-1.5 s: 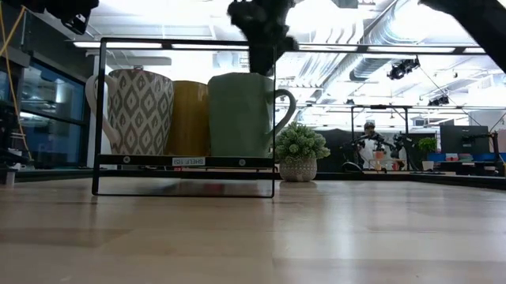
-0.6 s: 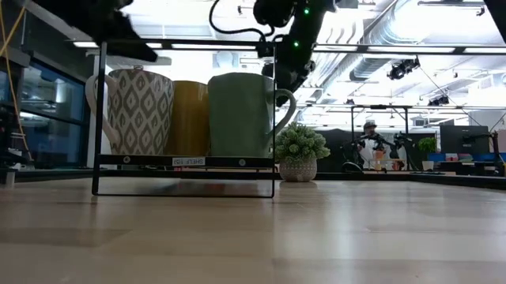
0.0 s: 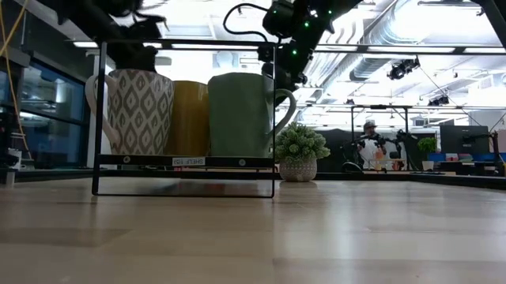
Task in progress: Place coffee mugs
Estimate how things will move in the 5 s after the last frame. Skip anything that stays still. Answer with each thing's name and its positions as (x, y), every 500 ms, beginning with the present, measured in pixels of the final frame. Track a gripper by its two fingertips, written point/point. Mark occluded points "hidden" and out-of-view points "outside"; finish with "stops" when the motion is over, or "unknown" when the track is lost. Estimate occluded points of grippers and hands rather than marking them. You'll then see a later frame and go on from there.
robot's left gripper: (162, 87)/(164, 88) (163, 103)/(164, 103) (156, 109)/(159, 108) (156, 113)/(159, 113) (161, 119)/(164, 118) (167, 118)/(170, 117) (167, 119)/(170, 118) (133, 85)/(134, 84) (104, 81)/(104, 78) (138, 86)/(138, 83) (156, 89)/(155, 87)
robot's right gripper: (267, 114)/(270, 114) (265, 114)/(268, 113) (265, 113)/(268, 112) (264, 115)/(268, 115) (260, 120)/(264, 120) (259, 120)/(263, 120) (260, 121)/(264, 121) (285, 121)/(289, 120) (315, 105)/(318, 105) (298, 115)/(302, 116) (279, 97)/(282, 99)

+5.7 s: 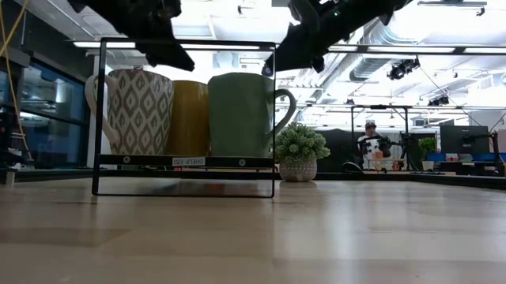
robot's left gripper: (192, 68)/(192, 65) (197, 94)/(197, 91) (189, 100)/(188, 98) (193, 82)/(193, 80) (165, 54)/(165, 53) (149, 60)/(149, 59) (148, 61)/(148, 59) (148, 61)/(148, 59) (142, 64)/(142, 63) (111, 71)/(111, 68) (95, 86)/(94, 84)
robot's right gripper: (264, 76)/(267, 80) (268, 83)/(271, 87) (271, 86)/(273, 90) (271, 86)/(273, 90) (282, 108)/(285, 110) (268, 123)/(272, 125) (265, 121)/(269, 123) (264, 119)/(267, 122) (262, 120)/(266, 123) (288, 109)/(293, 110) (290, 106)/(295, 107)

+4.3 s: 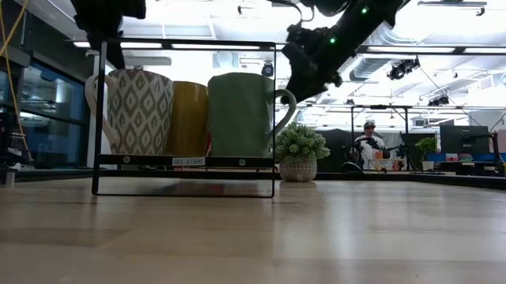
diamond-patterned mug: (134, 112) (134, 112) (134, 112) (142, 112) (152, 111) (159, 111) stops
robot's left gripper: (123, 70)/(123, 67) (98, 80)/(97, 78) (101, 91)/(100, 89) (110, 92)/(109, 91) (123, 89)/(122, 87) (119, 90)/(117, 88) (107, 94)/(105, 93) (107, 94)/(105, 93) (107, 94)/(105, 93) (91, 74)/(87, 73) (85, 50)/(82, 44)
robot's right gripper: (278, 115)/(283, 115) (290, 108)/(295, 108) (291, 106)/(296, 106) (291, 106)/(295, 107) (291, 107)/(295, 107) (289, 109)/(293, 110) (282, 119)/(285, 121) (273, 108)/(275, 112) (272, 104)/(274, 109) (280, 84)/(280, 88) (351, 42)/(345, 49)

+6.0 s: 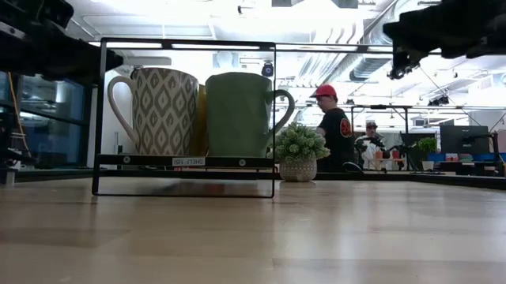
robot's left gripper: (122, 61)/(116, 58) (137, 64)/(132, 62) (151, 67)/(147, 65) (156, 75)/(153, 72) (156, 77)/(154, 73) (155, 88)/(153, 82) stops
robot's right gripper: (392, 43)/(380, 49) (389, 67)/(379, 71) (367, 82)/(360, 85) (361, 93)/(356, 97) (359, 104)/(355, 108) (361, 115)/(358, 121) (370, 92)/(364, 97) (414, 50)/(402, 56) (423, 65)/(410, 69) (415, 70)/(404, 78) (415, 70)/(404, 78)

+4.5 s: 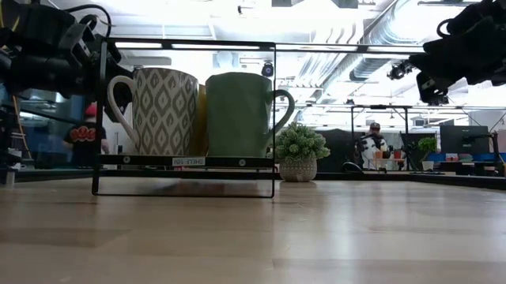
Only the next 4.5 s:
robot's left gripper: (155, 90)/(152, 85) (154, 91)/(152, 86) (135, 70)/(130, 65) (112, 46)/(103, 41) (107, 44)/(98, 39) stops

